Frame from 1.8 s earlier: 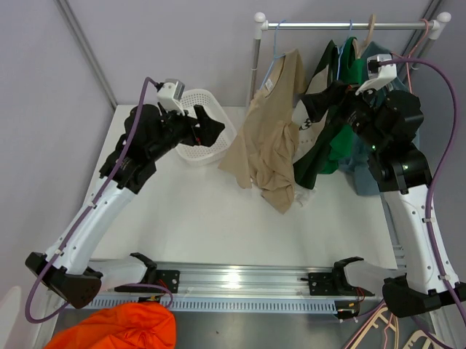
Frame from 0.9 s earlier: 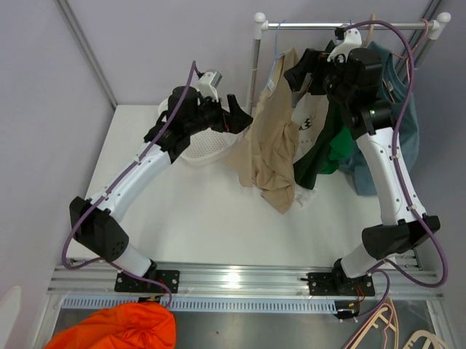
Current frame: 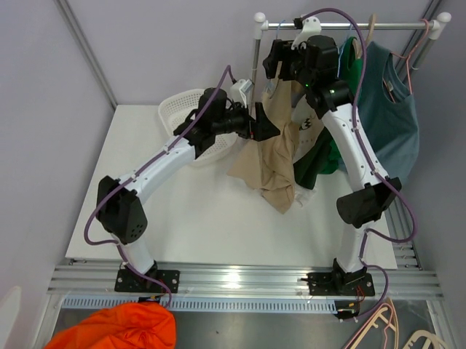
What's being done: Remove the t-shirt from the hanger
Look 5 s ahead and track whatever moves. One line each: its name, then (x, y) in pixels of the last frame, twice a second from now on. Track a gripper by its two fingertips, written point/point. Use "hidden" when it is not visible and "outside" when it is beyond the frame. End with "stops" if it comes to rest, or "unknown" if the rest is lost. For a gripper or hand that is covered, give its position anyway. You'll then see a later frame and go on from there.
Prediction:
beige t-shirt: (272, 142) (275, 147) (275, 140) (279, 146) (284, 152) (281, 161) (281, 162) (278, 165) (278, 164) (277, 169) (273, 172)
light blue wire hanger: (275, 76) (279, 76) (280, 76) (287, 87) (294, 97) (294, 106) (292, 108) (287, 108) (288, 105) (292, 101) (294, 107)
robot's left gripper: (263, 128)/(280, 132) (276, 134)/(291, 141) (274, 135)/(289, 143) (263, 128)/(276, 140) (248, 142)/(262, 162) (238, 169)/(256, 199) (246, 161)/(270, 185) (253, 167)/(273, 189) (275, 190)/(275, 190) (256, 205)/(256, 205) (273, 229)/(273, 229)
robot's right gripper: (264, 63)/(285, 61) (271, 63)/(282, 62) (277, 60)/(277, 60) (279, 53)/(279, 53) (302, 64)/(302, 64) (300, 80)/(300, 80) (297, 79)/(297, 79) (292, 80)/(292, 80) (292, 77)/(292, 77) (308, 64)/(308, 64) (295, 78)/(295, 78)

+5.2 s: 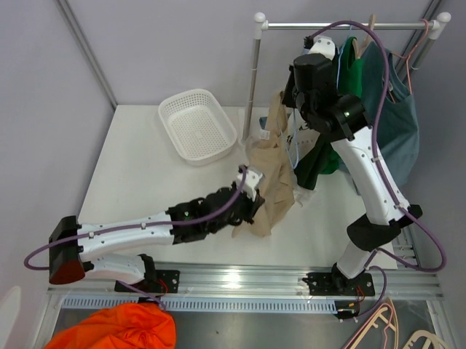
beige t-shirt: (271, 173) (265, 171) (228, 142) (205, 111) (197, 104) (200, 118) (201, 132) (199, 135) stops
light blue wire hanger: (293, 113) (307, 123) (298, 101) (287, 80) (283, 73) (279, 77) stops
robot's left gripper: (264, 200)/(264, 200) (259, 161)/(259, 161) (222, 60)/(222, 60) (194, 7)/(194, 7) outside (195, 56)/(195, 56) (179, 99)/(198, 86) (177, 83)/(200, 71) (190, 75)/(217, 69) (208, 85)/(235, 82) (208, 85)/(235, 82)
robot's right gripper: (290, 89)/(290, 89) (310, 100)/(310, 100) (291, 71)/(291, 71) (284, 52)/(284, 52) (281, 50)/(281, 50) (268, 58)/(272, 58) (272, 53)/(298, 52) (307, 43)/(335, 46) (328, 52)/(351, 56) (330, 56)/(347, 59) (336, 52)/(341, 53)

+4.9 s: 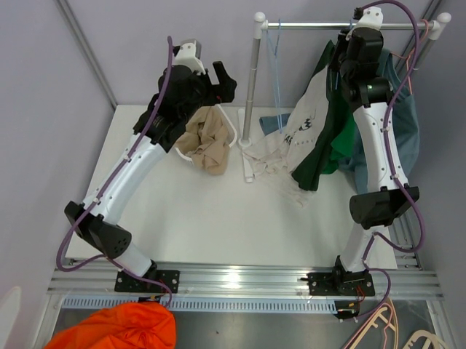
white and dark green t-shirt: (307, 138) (301, 136) (296, 133) (291, 139) (287, 155) (285, 161) (283, 161) (282, 166) (281, 183) (280, 196) (282, 190)
light blue wire hanger: (337, 74) (331, 72) (326, 67) (319, 76) (315, 103) (311, 113) (304, 113) (302, 114) (299, 116) (304, 117) (307, 115)
robot's left gripper: (208, 85)/(235, 83) (202, 85)/(230, 84) (200, 81)/(228, 82) (214, 78)/(243, 86) (231, 145)/(256, 170) (241, 188)/(263, 213) (261, 185)/(284, 209) (275, 193)/(275, 193) (284, 211)/(284, 211) (291, 242)/(291, 242) (289, 235)/(289, 235)
robot's right gripper: (336, 53)/(342, 54) (337, 50)/(337, 50) (327, 51)/(327, 51) (330, 49)/(330, 49) (322, 94)/(322, 94) (314, 99)/(314, 99) (307, 100)/(307, 100) (306, 100)/(306, 100) (301, 94)/(301, 94) (312, 87)/(312, 87) (316, 79)/(316, 79)

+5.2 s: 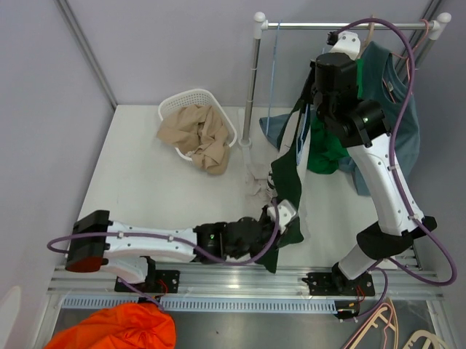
white and dark green t-shirt: (282, 185) (282, 185) (273, 188) (243, 152) (212, 116) (192, 103) (191, 121) (194, 135) (188, 126) (201, 140) (203, 140)
light blue wire hanger: (307, 113) (318, 113) (323, 95) (318, 80) (313, 73) (307, 72) (298, 73) (285, 76) stops
robot's left gripper: (295, 219)/(295, 219) (307, 192)/(307, 192) (280, 201)/(280, 201) (229, 72)/(229, 72) (210, 34)/(210, 34) outside (150, 38)/(150, 38) (159, 68)/(177, 57) (146, 35)/(168, 27) (192, 80)/(211, 76) (178, 81)/(202, 77)
robot's right gripper: (311, 83)/(311, 83) (320, 86)/(320, 86) (326, 60)/(326, 60) (314, 52)/(314, 52) (316, 38)/(316, 38) (304, 45)/(304, 45) (289, 48)/(289, 48) (286, 49)/(295, 48) (328, 43)/(338, 43) (360, 43)/(372, 45) (366, 54)/(377, 57)

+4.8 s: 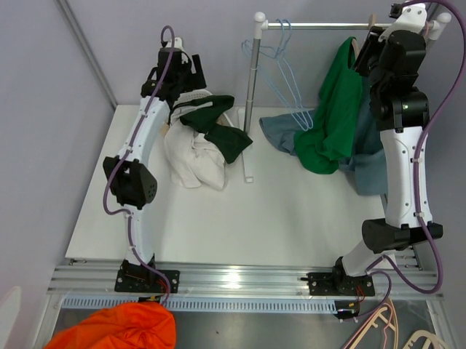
green t-shirt: (335, 118) (335, 118) (335, 118) (333, 115) (332, 111) (333, 113) (327, 148) (321, 164) (318, 164) (317, 166) (313, 183)
beige hanger: (361, 69) (361, 69) (361, 69) (359, 65) (356, 60) (362, 69) (357, 114) (356, 134) (350, 135) (348, 135) (342, 130)
robot's left gripper: (182, 85)/(204, 81) (174, 68)/(203, 64) (179, 75)/(210, 73) (192, 77)/(222, 78) (192, 78)/(223, 81) (188, 82)/(221, 86) (232, 135)/(260, 156) (275, 195)/(291, 226) (304, 193)/(321, 225) (325, 215)/(325, 215) (317, 237)/(317, 237)
robot's right gripper: (364, 50)/(375, 53) (363, 54)/(377, 57) (355, 53)/(366, 55) (356, 49)/(356, 49) (350, 41)/(350, 41) (357, 52)/(357, 52) (361, 101)/(361, 101) (360, 117)/(360, 117) (352, 119)/(352, 119) (352, 119)/(352, 119) (350, 115)/(350, 115)

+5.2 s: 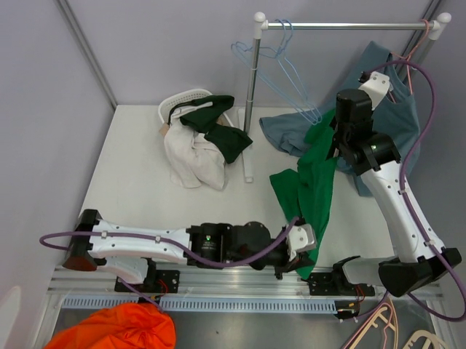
light blue wire hanger: (288, 74) (291, 73) (290, 75) (286, 77) (280, 77) (279, 75) (278, 73) (278, 75) (280, 77) (282, 78) (285, 77)
green t-shirt: (310, 190) (310, 196) (312, 173) (309, 180) (299, 192) (280, 183) (254, 165) (208, 133) (197, 117) (197, 134) (198, 144)
beige hanger: (339, 128) (336, 134) (340, 141) (342, 159) (341, 178) (336, 155) (325, 114) (317, 79) (307, 69) (299, 69) (293, 70)
robot's left gripper: (314, 263)/(314, 263) (316, 281)/(316, 281) (305, 232)/(305, 232) (295, 216)/(295, 216) (282, 185)/(282, 185) (265, 179)/(265, 179) (213, 101)/(213, 101) (175, 26)/(175, 26) outside (184, 59)/(184, 59) (192, 107)/(197, 101)
robot's right gripper: (348, 114)/(348, 114) (344, 112)/(344, 112) (344, 108)/(344, 108) (337, 124)/(337, 124) (333, 154)/(333, 154) (341, 135)/(341, 135) (330, 88)/(330, 88) (326, 52)/(326, 52) (312, 43)/(312, 43) (299, 46)/(299, 46) (290, 48)/(292, 48)

